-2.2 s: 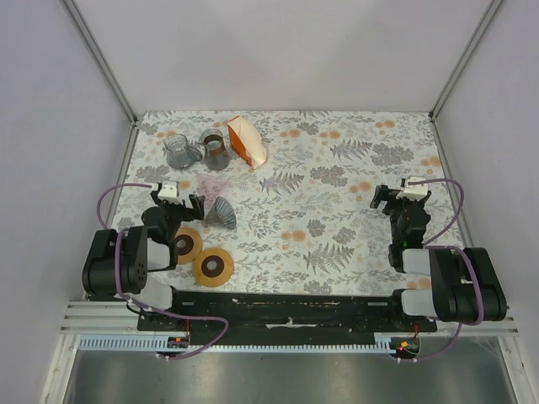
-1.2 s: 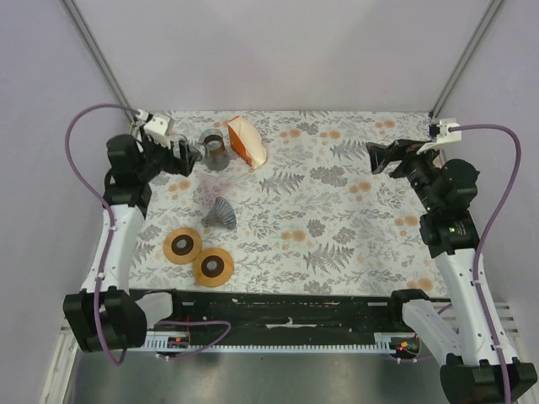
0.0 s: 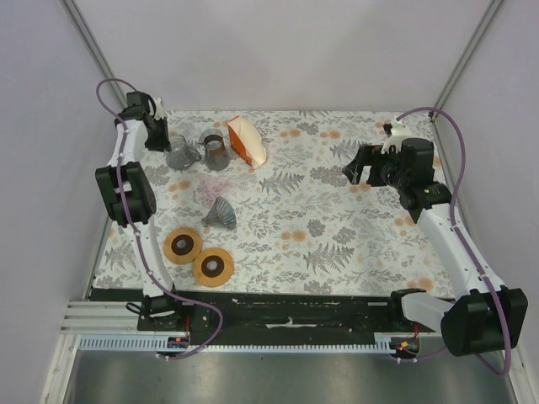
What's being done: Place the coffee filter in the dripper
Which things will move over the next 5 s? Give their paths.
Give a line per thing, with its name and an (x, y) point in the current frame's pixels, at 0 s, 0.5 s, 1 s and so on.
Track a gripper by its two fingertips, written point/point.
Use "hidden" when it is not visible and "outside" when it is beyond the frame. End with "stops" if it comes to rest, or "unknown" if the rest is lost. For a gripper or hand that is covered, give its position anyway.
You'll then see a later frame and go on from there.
glass carafe with handle: (179, 152) (175, 147) (249, 153) (285, 220) stops
wooden ring holder: (183, 245) (183, 245) (183, 245) (183, 245) (183, 245) (183, 245) (183, 245) (182, 238) (180, 218) (181, 196) (186, 179)
robot's left gripper: (165, 150)/(170, 150) (163, 151)/(163, 151) (256, 145)/(256, 145) (283, 203)/(283, 203) (280, 201)/(288, 216) (171, 193)/(190, 203) (168, 232)/(178, 237) (172, 238)/(181, 243) (174, 229)/(174, 229) (176, 182)/(176, 182) (181, 176)/(181, 176)
robot's right gripper: (344, 170)/(369, 169) (345, 169)/(370, 168) (344, 168)/(369, 166) (345, 166)/(370, 163) (346, 165)/(371, 162) (344, 167)/(369, 161) (342, 169)/(367, 161) (342, 169)/(366, 161) (340, 171)/(364, 162) (266, 183)/(282, 167) (191, 178)/(205, 168)

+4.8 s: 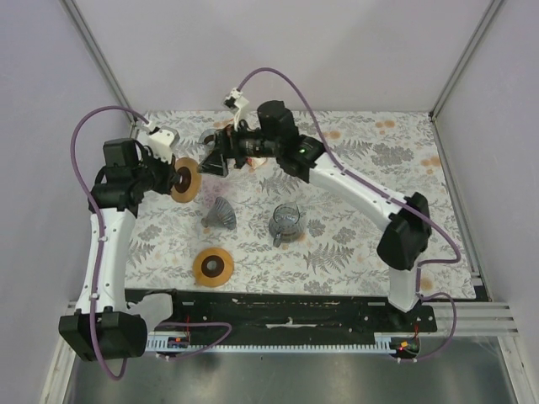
wooden ring holder: (184, 179) (189, 178) (236, 138) (241, 131) (238, 136) (237, 143) (239, 151) (245, 158) (272, 165) (288, 206) (286, 212)
robot's left gripper: (179, 176)/(179, 176) (182, 176)/(182, 176) (173, 143)/(196, 154) (195, 134)/(212, 142) (224, 147)/(224, 147) (225, 149)/(225, 149) (228, 155)/(229, 155) (229, 160)/(230, 160) (199, 145)/(220, 148) (189, 156)/(211, 159) (189, 159)/(212, 162)
robot's right gripper: (200, 169)/(214, 156) (199, 181)/(200, 181) (250, 147)/(251, 145) (252, 138)/(252, 137) (247, 145)/(248, 144) (257, 171)/(266, 133) (243, 158)/(257, 129) (245, 148)/(248, 141) (281, 160)/(290, 150) (294, 203)/(302, 194) (287, 211)/(300, 197)

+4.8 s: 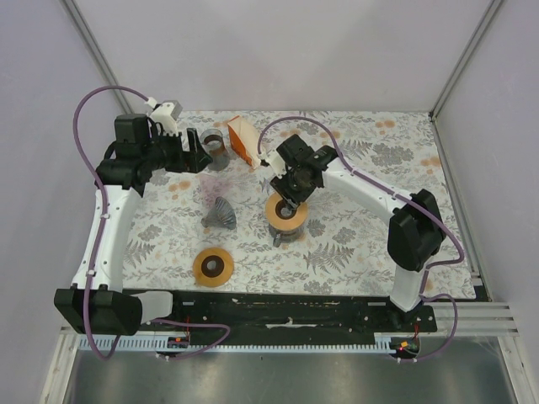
grey ribbed glass dripper: (221, 215) (221, 215) (219, 215) (222, 217) (238, 206) (262, 195) (289, 189) (285, 200) (285, 205) stops
robot's left gripper: (189, 157)/(212, 159) (191, 167)/(209, 170) (207, 197)/(223, 207) (213, 209)/(213, 209) (236, 179)/(236, 179) (244, 184)/(244, 184) (256, 173)/(270, 184) (268, 194)/(276, 199) (271, 201)/(271, 202) (274, 204)/(275, 205) (275, 204)/(276, 205)
robot's right gripper: (290, 207)/(298, 198) (286, 209)/(301, 193) (298, 188)/(321, 170) (303, 191)/(326, 173) (267, 189)/(285, 167) (258, 189)/(258, 189) (296, 185)/(296, 185) (291, 195)/(291, 195) (290, 201)/(290, 201) (293, 205)/(293, 205) (293, 206)/(293, 206)

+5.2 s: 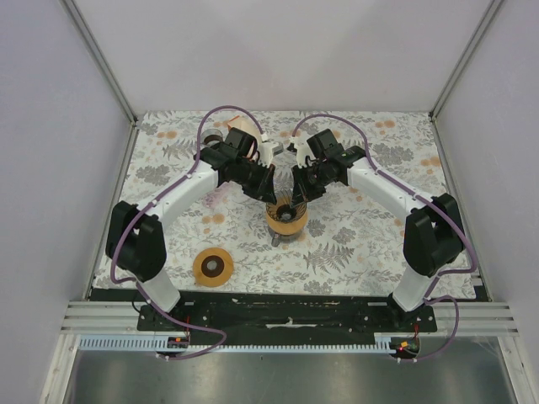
robot's left gripper: (275, 203)/(276, 204) (272, 201)/(277, 204) (267, 181)/(278, 189) (240, 134)/(252, 136) (249, 145)/(260, 146) (243, 157)/(257, 156) (246, 159)/(254, 158) (249, 155)/(252, 155) stops
robot's right gripper: (293, 206)/(293, 206) (291, 203)/(296, 201) (289, 198)/(304, 190) (308, 159)/(326, 151) (310, 163)/(327, 157) stops

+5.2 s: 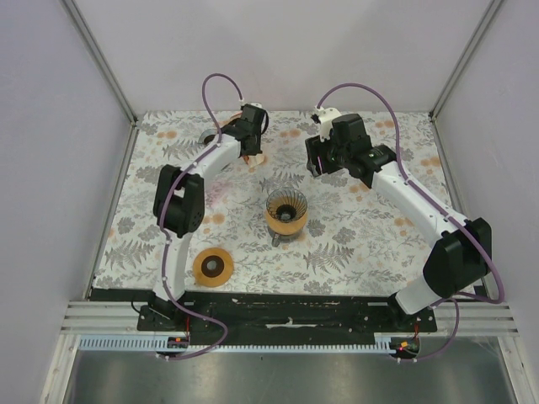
white paper coffee filter: (253, 146) (255, 149) (258, 152) (260, 177) (261, 197) (262, 204) (262, 207) (262, 208) (270, 186) (286, 130) (280, 104)
robot's left gripper: (251, 151)/(251, 151) (249, 151)/(249, 151) (250, 159)/(250, 159) (244, 191)/(244, 191) (239, 189)/(244, 210) (237, 191)/(238, 205) (245, 200)/(245, 205) (248, 201)/(248, 201) (249, 195)/(249, 197) (225, 120)/(246, 137) (246, 108)/(262, 122)
robot's right gripper: (309, 167)/(325, 159) (307, 167)/(324, 158) (298, 167)/(316, 149) (271, 202)/(275, 174) (267, 198)/(267, 198) (272, 213)/(272, 213) (272, 212)/(272, 212) (272, 212)/(272, 212) (271, 204)/(271, 204) (301, 131)/(301, 131) (287, 112)/(287, 112)

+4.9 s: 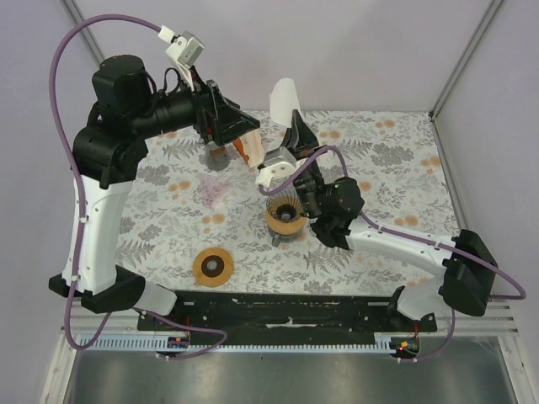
white paper coffee filter: (285, 102) (270, 109) (264, 133) (259, 162) (260, 181) (281, 187) (272, 169) (270, 165) (270, 175) (271, 185) (270, 186)
robot's left gripper: (241, 108)/(259, 122) (255, 119)/(260, 123) (252, 128)/(252, 128) (245, 170)/(245, 170) (248, 179)/(248, 182) (236, 172)/(241, 200) (264, 167)/(267, 196) (270, 176)/(270, 183) (267, 186)/(267, 186) (262, 193)/(262, 193) (262, 195)/(262, 195)
robot's right gripper: (293, 110)/(293, 110) (277, 116)/(277, 116) (259, 148)/(282, 121) (271, 182)/(274, 136) (260, 189)/(260, 189) (287, 190)/(287, 190) (275, 173)/(275, 173) (271, 171)/(271, 171) (276, 188)/(280, 159) (277, 198)/(278, 177) (273, 193)/(274, 173)

